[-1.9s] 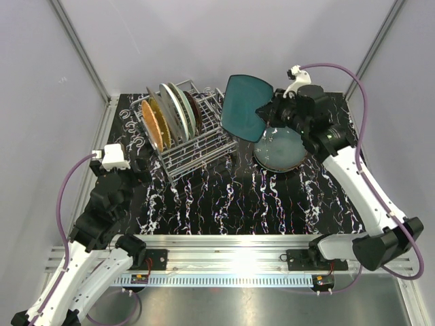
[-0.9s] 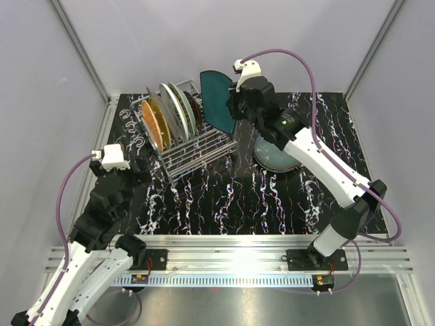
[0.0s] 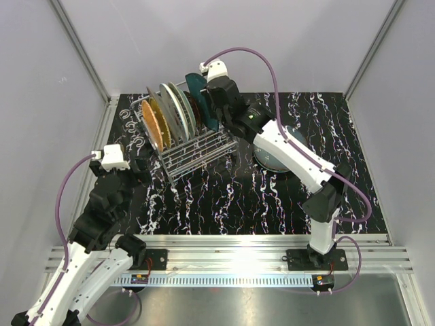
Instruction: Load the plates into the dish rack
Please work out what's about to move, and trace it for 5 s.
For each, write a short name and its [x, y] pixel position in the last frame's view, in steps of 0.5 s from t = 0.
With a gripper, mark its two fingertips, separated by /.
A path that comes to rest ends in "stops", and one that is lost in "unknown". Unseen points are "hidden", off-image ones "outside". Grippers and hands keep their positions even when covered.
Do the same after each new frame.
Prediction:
robot's right gripper: [212, 102]/[214, 101] [208, 106]/[210, 105] [207, 106]/[209, 105] [204, 103]/[210, 101] [205, 103]/[216, 99] [232, 124]/[246, 122] [295, 147]/[304, 153] [301, 153]/[306, 159] [300, 156]/[306, 162] [299, 153]/[304, 159] [296, 151]/[301, 157]

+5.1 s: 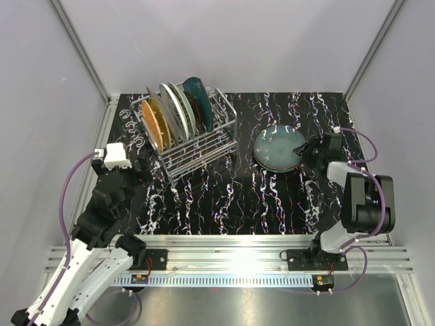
round grey-blue floral plate: [280, 148] [277, 148] [275, 147] [276, 145] [275, 149] [278, 138] [277, 124] [272, 108] [257, 109] [247, 111] [241, 113]
robot's right gripper: [295, 150]/[300, 157] [292, 147]/[298, 153] [294, 151]/[295, 152] [296, 146]/[296, 147] [295, 149]/[296, 150] [297, 145]/[298, 145] [305, 127]/[306, 127] [299, 107]/[299, 108] [276, 100]/[277, 100] [268, 104]/[269, 105] [263, 102]/[263, 102]

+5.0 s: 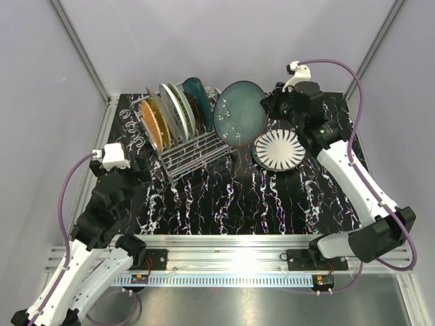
round grey-blue floral plate: [241, 113] [237, 113] [233, 111] [230, 108] [224, 105] [218, 102] [214, 101] [211, 100] [207, 100] stops
robot's right gripper: [262, 101]/[263, 101] [255, 99]/[256, 99] [249, 95]/[249, 95] [241, 88]/[241, 88] [232, 82]/[233, 82] [220, 78]/[220, 78] [213, 78]/[214, 78] [211, 76]/[211, 76] [204, 80]/[209, 77] [201, 84]/[206, 82] [205, 87]/[209, 86]

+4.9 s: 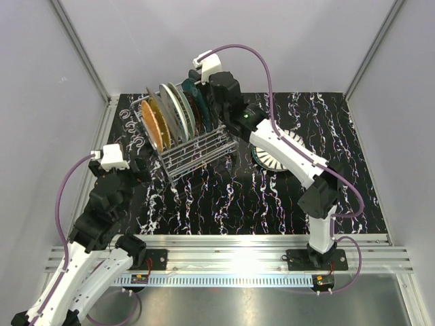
robot's right gripper: [204, 87]/[208, 85] [207, 88]/[211, 86] [209, 88]/[212, 86] [208, 87]/[211, 86] [209, 88]/[212, 87] [208, 89]/[210, 88] [207, 89]/[209, 88] [207, 90]/[209, 89] [208, 91]/[211, 90] [206, 98]/[211, 95] [209, 98]/[216, 94]

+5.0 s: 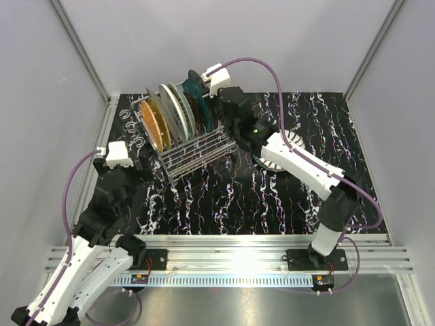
white plate with dark radial stripes: [279, 150] [279, 150] [279, 150] [279, 150] [279, 150] [281, 150] [282, 149] [280, 151] [278, 153] [265, 164] [254, 175]
robot's right gripper: [209, 98]/[217, 94] [212, 94]/[219, 91] [245, 100]/[252, 99] [299, 132]/[306, 136] [303, 152]/[312, 162] [301, 158]/[306, 164] [303, 159]/[303, 159] [306, 154]/[306, 155] [299, 158]/[299, 158] [288, 167]/[288, 167] [273, 178]/[273, 178]

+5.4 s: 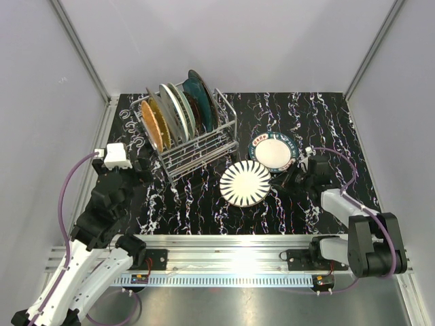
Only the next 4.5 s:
robot's left gripper: [118, 161]/[146, 159] [119, 161]/[147, 159] [120, 161]/[148, 159] [125, 160]/[152, 159] [136, 159]/[161, 163] [167, 173]/[176, 179] [189, 186]/[192, 188] [200, 195]/[201, 195] [210, 193]/[212, 194] [220, 191]/[220, 191]
robot's right gripper: [270, 182]/[270, 182] [269, 184]/[270, 185] [265, 182]/[269, 185] [262, 178]/[265, 180] [266, 182]/[267, 183] stops

